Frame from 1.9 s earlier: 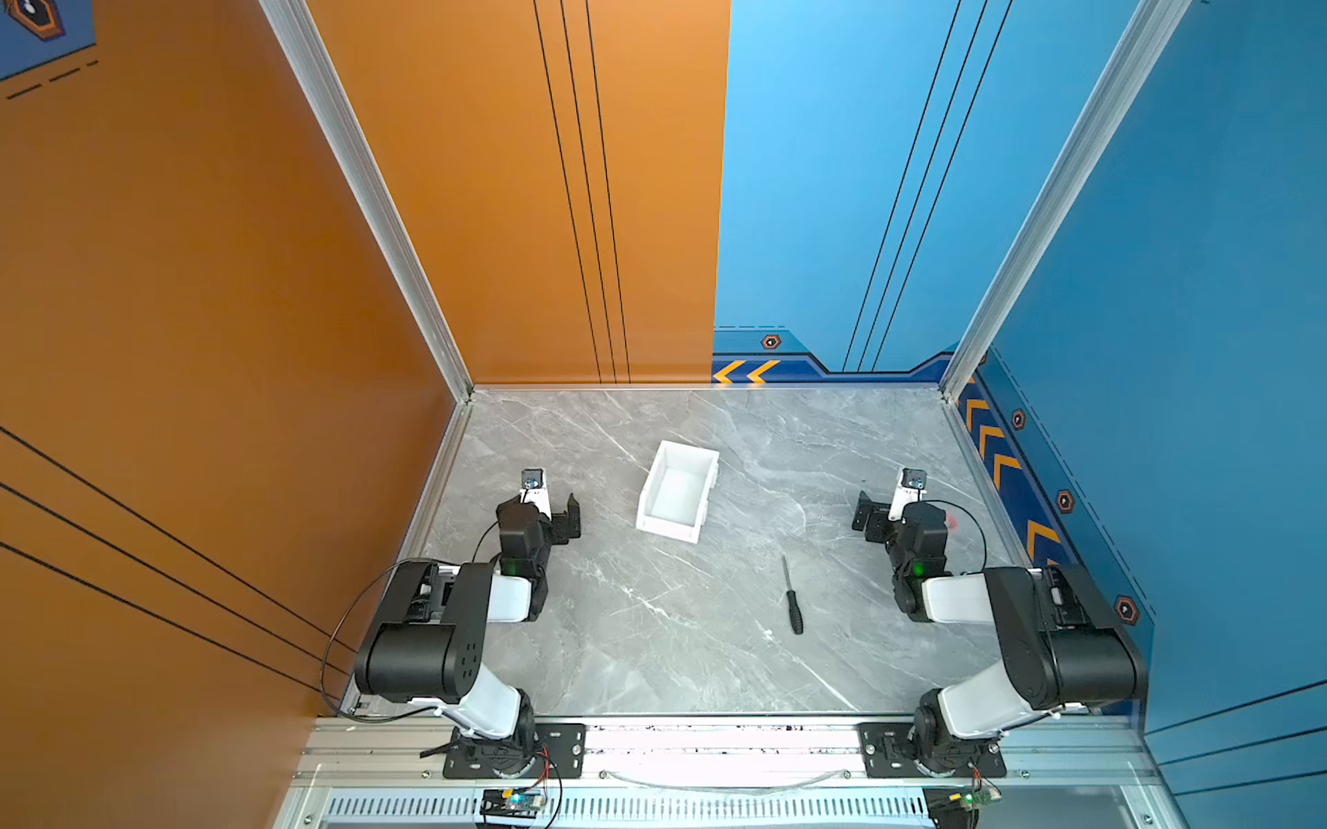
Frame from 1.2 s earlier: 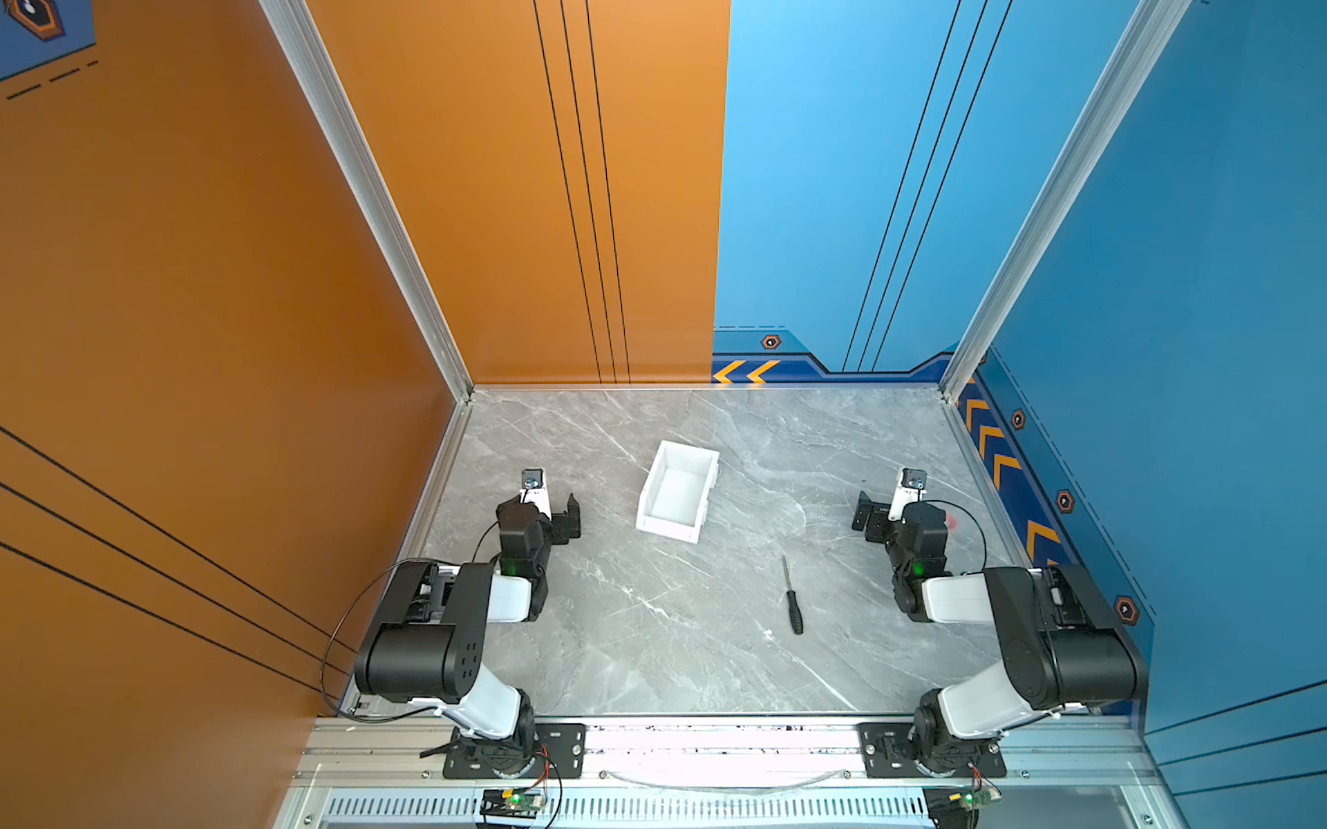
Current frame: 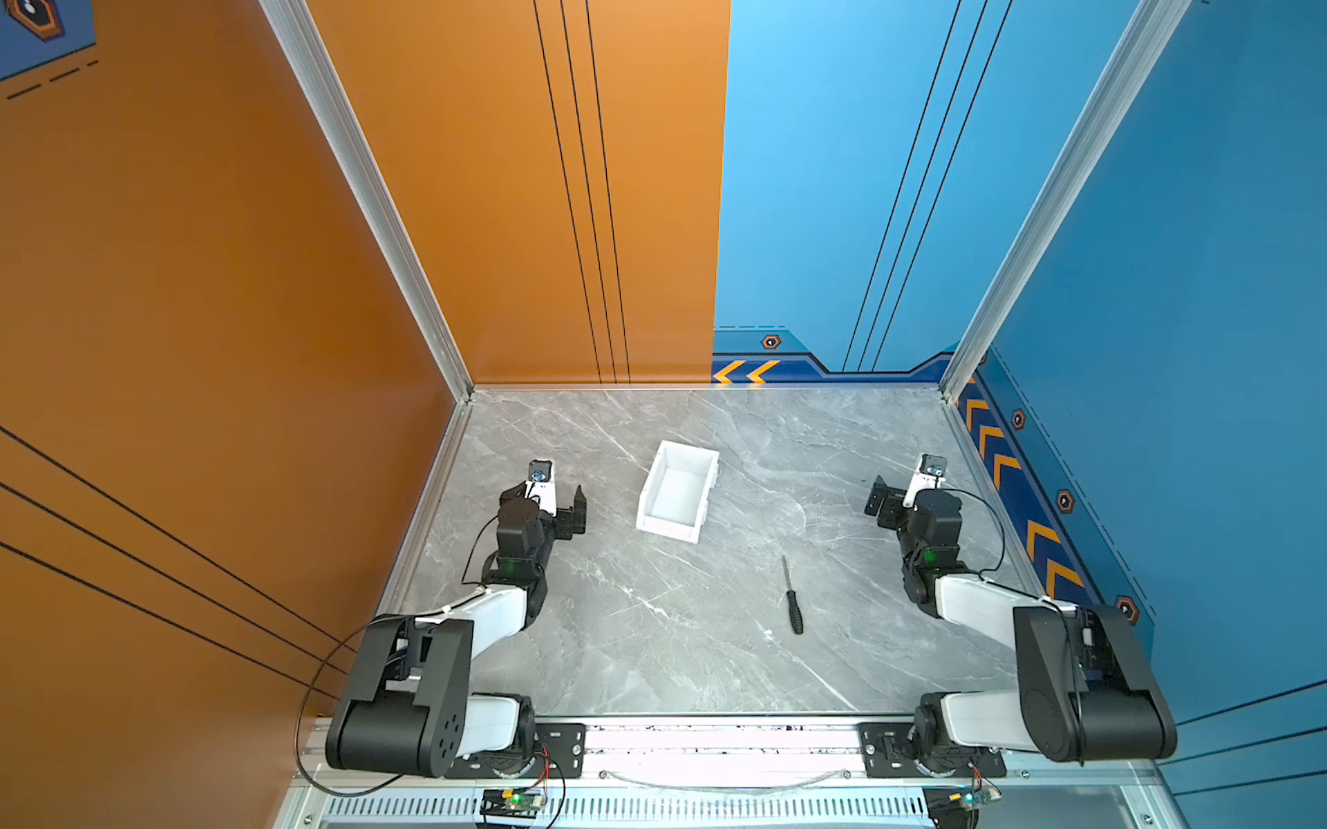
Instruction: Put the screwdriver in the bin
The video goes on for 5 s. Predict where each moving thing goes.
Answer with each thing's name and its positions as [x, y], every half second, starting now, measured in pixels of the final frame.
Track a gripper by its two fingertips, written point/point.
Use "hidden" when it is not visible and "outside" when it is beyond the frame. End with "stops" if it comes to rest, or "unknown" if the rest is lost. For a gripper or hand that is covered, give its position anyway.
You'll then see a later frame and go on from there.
left gripper: [516, 487]/[581, 485] [539, 469]/[602, 477] [556, 472]/[615, 490] [560, 475]/[618, 495] [560, 475]/[616, 495] [558, 475]/[616, 495] [555, 475]/[613, 497] [545, 479]/[606, 497] [534, 480]/[597, 495] [526, 479]/[588, 490] [525, 479]/[587, 489]
right gripper: [877, 477]/[939, 489] [851, 486]/[913, 491] [818, 565]/[873, 569] [793, 609]/[833, 611] [780, 616]/[812, 616] [782, 616]/[805, 616] [787, 612]/[799, 612] [778, 588]/[790, 588] [759, 551]/[771, 551] [712, 503]/[724, 503] [685, 490]/[697, 490]

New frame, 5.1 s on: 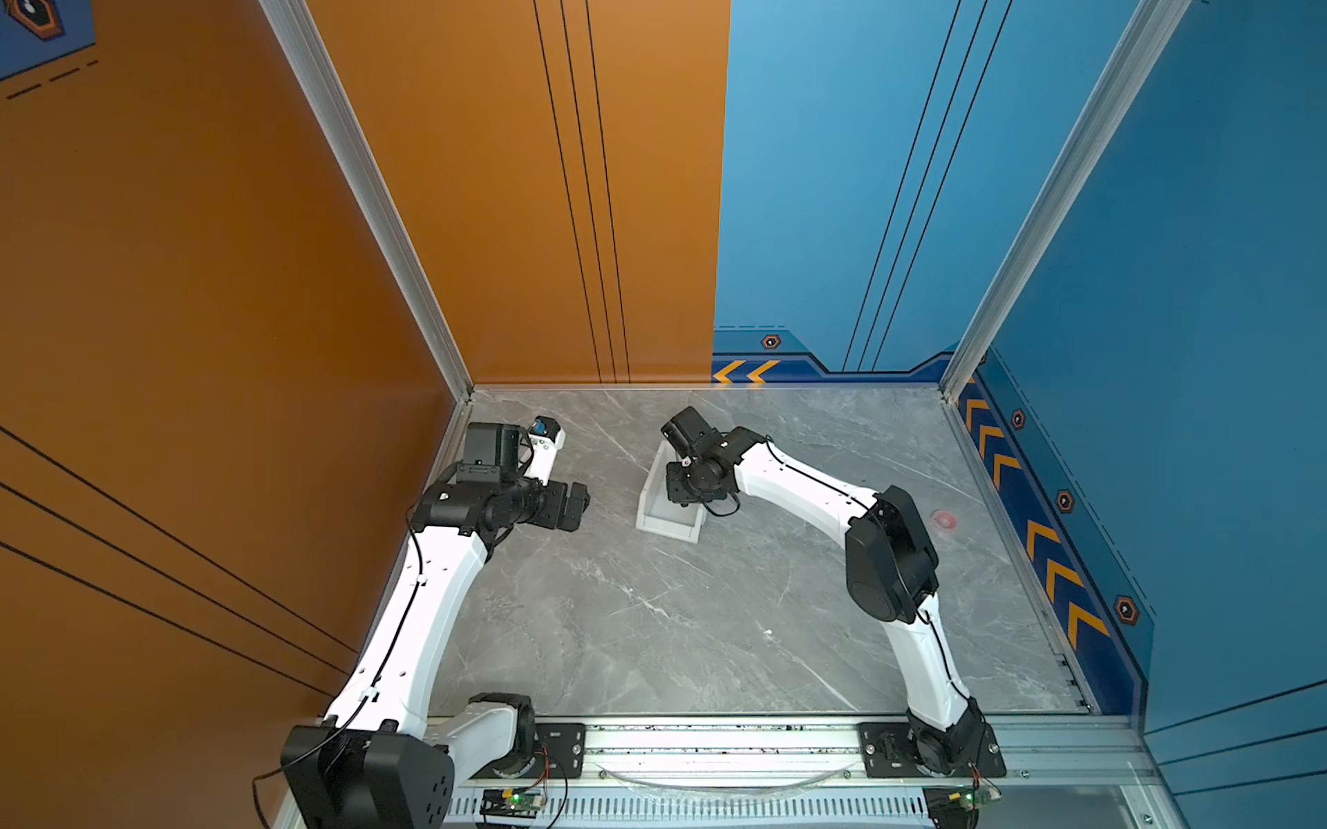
left gripper: [525, 479]/[587, 489] [525, 479]/[587, 489] [525, 479]/[587, 489] [525, 479]/[587, 489] [525, 479]/[587, 489] [525, 479]/[587, 489] [526, 472]/[588, 480] [517, 469]/[580, 474] [498, 487]/[560, 483] [494, 507]/[557, 499] [499, 510]/[563, 499]
right gripper: [680, 489]/[693, 489] [677, 492]/[690, 492] [673, 496]/[686, 496] [672, 491]/[684, 491] [668, 504]/[680, 504] [663, 504]/[686, 504] [662, 474]/[698, 474] [688, 438]/[737, 438] [779, 489]/[840, 489] [856, 502]/[920, 510] [875, 505]/[939, 516]

